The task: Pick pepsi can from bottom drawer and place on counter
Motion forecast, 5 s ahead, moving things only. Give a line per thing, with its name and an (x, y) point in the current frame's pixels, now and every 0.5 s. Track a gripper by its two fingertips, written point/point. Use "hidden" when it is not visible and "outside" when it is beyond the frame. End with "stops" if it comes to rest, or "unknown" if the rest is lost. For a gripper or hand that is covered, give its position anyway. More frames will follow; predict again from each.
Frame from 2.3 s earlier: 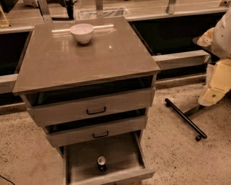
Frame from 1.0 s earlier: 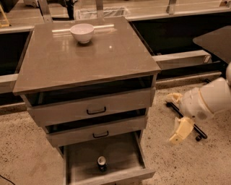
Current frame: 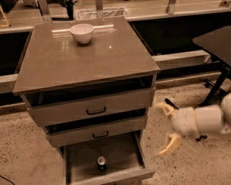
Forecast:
robot gripper: (156, 106)/(159, 154) (145, 118)/(140, 162) (146, 119)/(139, 162) (131, 127)/(124, 165) (122, 132)/(114, 166) (118, 134)/(109, 166) (115, 135)/(110, 168) (114, 138)/(113, 171) (114, 139)/(112, 172) (112, 139)/(110, 171) (107, 143)/(105, 167)

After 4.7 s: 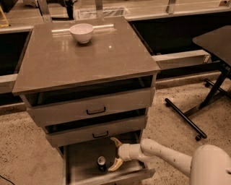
blue pepsi can: (102, 164) (102, 164) (102, 164) (102, 163) (102, 162) (104, 157) (110, 143) (111, 143) (111, 147) (110, 151) (109, 145)
robot gripper: (111, 138)/(109, 170) (106, 145)/(104, 168) (102, 150)/(101, 171) (100, 152)/(99, 168) (97, 155)/(97, 166) (100, 150)/(100, 161) (107, 136)/(106, 148) (107, 136)/(107, 147) (106, 139)/(106, 151) (105, 143)/(104, 155) (104, 137)/(103, 149)

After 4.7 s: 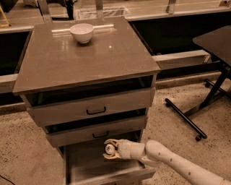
blue pepsi can: (109, 151) (109, 142) (108, 140) (109, 139) (113, 136) (120, 124) (127, 112) (127, 111) (125, 102) (124, 86) (123, 66)
robot gripper: (105, 143)/(104, 155) (104, 134)/(102, 146) (103, 131)/(101, 144) (104, 130)/(102, 143) (108, 126)/(106, 139) (115, 113)/(113, 127) (122, 99)/(120, 115) (121, 98)/(119, 114) (121, 88)/(118, 103) (120, 70)/(117, 84) (118, 50)/(116, 62)

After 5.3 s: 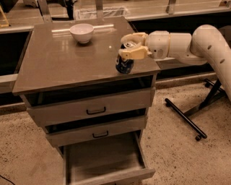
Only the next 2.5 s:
blue pepsi can: (126, 58) (128, 53) (124, 52) (124, 51) stops
robot gripper: (122, 40)/(119, 53) (122, 37)/(120, 47) (118, 35)/(115, 45) (124, 31)/(118, 48) (130, 26)/(122, 51) (135, 23)/(124, 52)

